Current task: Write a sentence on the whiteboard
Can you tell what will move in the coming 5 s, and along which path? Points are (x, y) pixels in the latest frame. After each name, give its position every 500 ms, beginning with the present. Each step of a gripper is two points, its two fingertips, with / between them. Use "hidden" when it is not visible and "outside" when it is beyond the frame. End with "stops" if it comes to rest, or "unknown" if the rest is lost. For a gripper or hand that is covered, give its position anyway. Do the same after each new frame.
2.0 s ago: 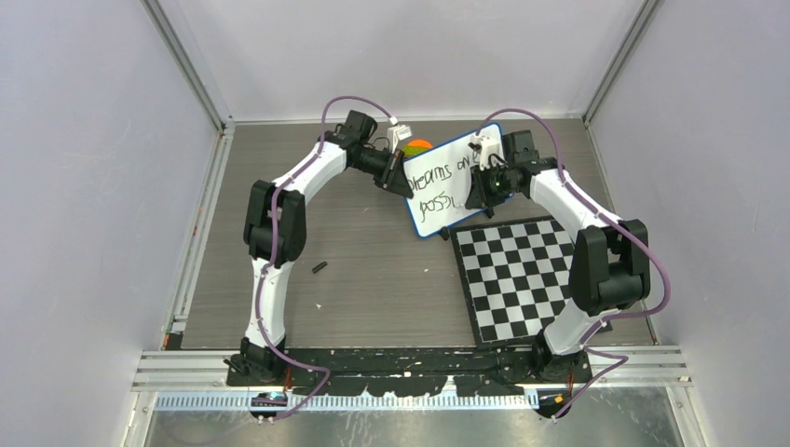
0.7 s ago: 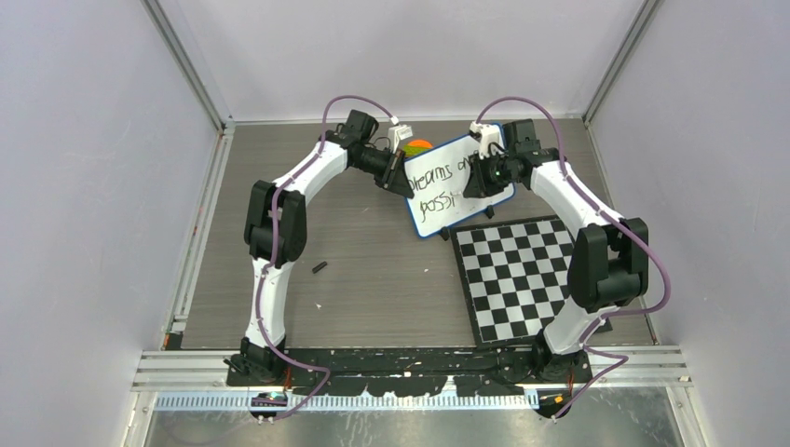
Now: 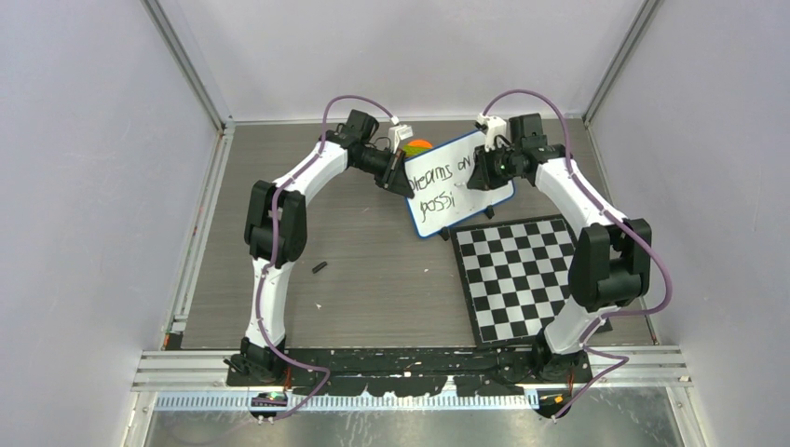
robot's right gripper: (470, 185)/(472, 185) (471, 201)/(474, 200) (471, 199)/(474, 199) (473, 194)/(475, 194) (475, 200)/(477, 199) (472, 203)/(474, 202) (476, 190)/(478, 190) (478, 183)/(480, 183) (478, 194)/(481, 193) stops

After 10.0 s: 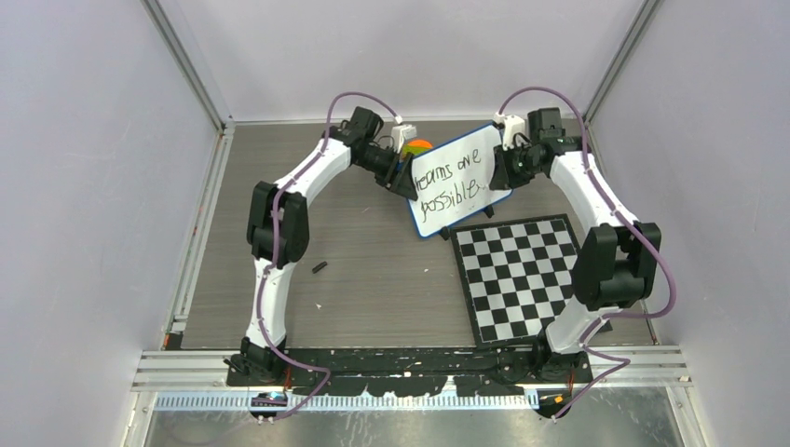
white marker pen: (492, 188) (495, 191) (489, 198) (487, 200) (480, 201) (443, 220) (427, 230) (424, 238) stops
robot's left gripper: (408, 191)/(417, 196) (337, 182)/(350, 192) (310, 257)/(320, 268) (316, 263)/(324, 274) (318, 270)/(320, 274) (363, 234)/(364, 239) (381, 239)/(381, 245) (385, 245)/(385, 250) (386, 244)/(386, 250) (389, 246)/(389, 252) (401, 243)/(401, 249)
robot's right gripper: (493, 187)/(495, 186) (495, 186)/(498, 185) (488, 200)/(491, 199) (488, 201)/(490, 200) (480, 201)/(482, 201) (447, 218)/(449, 218) (430, 229)/(431, 229) (427, 238)/(428, 238) stops

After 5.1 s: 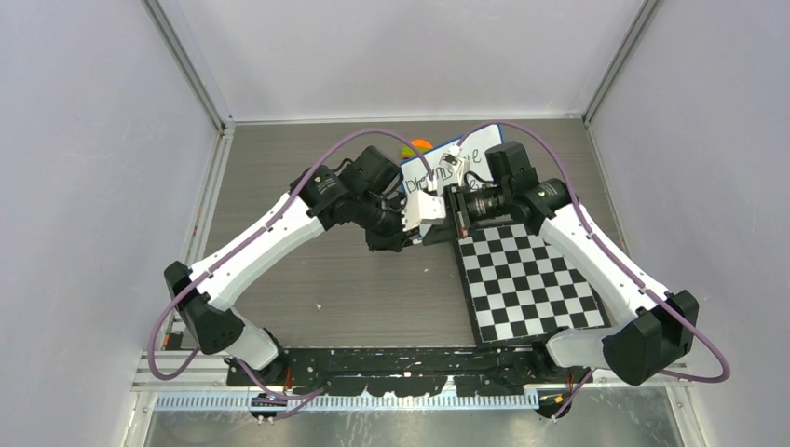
white marker pen: (420, 240) (418, 238) (416, 225) (421, 168) (411, 165) (405, 184) (404, 186) (404, 187) (405, 190) (400, 196) (401, 207)
black marker cap: hidden hidden hidden (405, 162) (393, 162) (388, 182) (388, 184) (388, 185) hidden hidden (386, 210)
robot's left gripper: (402, 243)/(402, 249) (400, 241)/(401, 247) (397, 228)/(399, 239) (357, 175)/(373, 189) (368, 167)/(372, 164) (381, 177)/(382, 174) (387, 189)/(390, 187) (396, 190)/(396, 190) (400, 195)/(400, 195) (395, 198)/(399, 202) (368, 196)/(378, 222)
robot's right gripper: (424, 241)/(426, 240) (422, 240)/(423, 240) (420, 230)/(421, 230) (426, 169)/(427, 170) (417, 167)/(417, 168) (411, 187)/(411, 187) (411, 188)/(411, 188) (410, 189)/(410, 189) (409, 193)/(409, 193) (407, 197)/(407, 197) (407, 209)/(408, 210)

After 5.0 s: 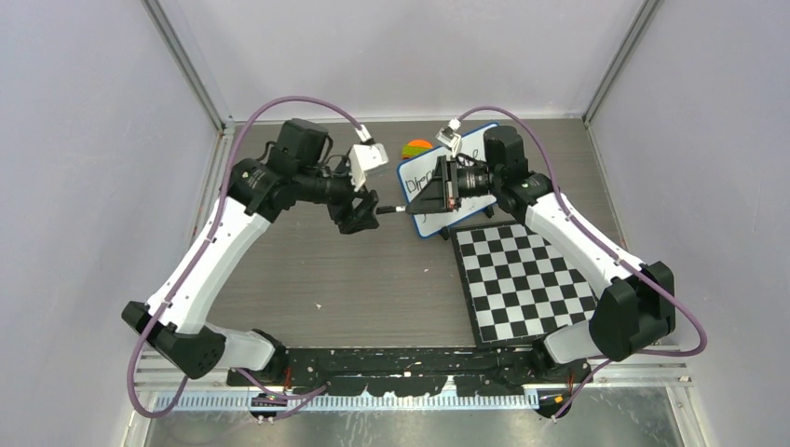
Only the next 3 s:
white marker pen: (401, 209) (402, 214) (389, 213) (333, 219) (333, 249) (340, 255) (343, 257)
robot's left gripper: (370, 197)/(379, 224) (390, 207)/(394, 231) (372, 210)/(373, 213) (317, 242)/(318, 243) (321, 262)/(324, 265) (321, 262)/(329, 273) (298, 204)/(323, 225)
robot's right gripper: (407, 210)/(408, 211) (402, 222)/(402, 222) (418, 200)/(423, 204) (470, 203)/(483, 204) (488, 229)/(508, 228) (490, 233)/(511, 231) (513, 210)/(539, 209)

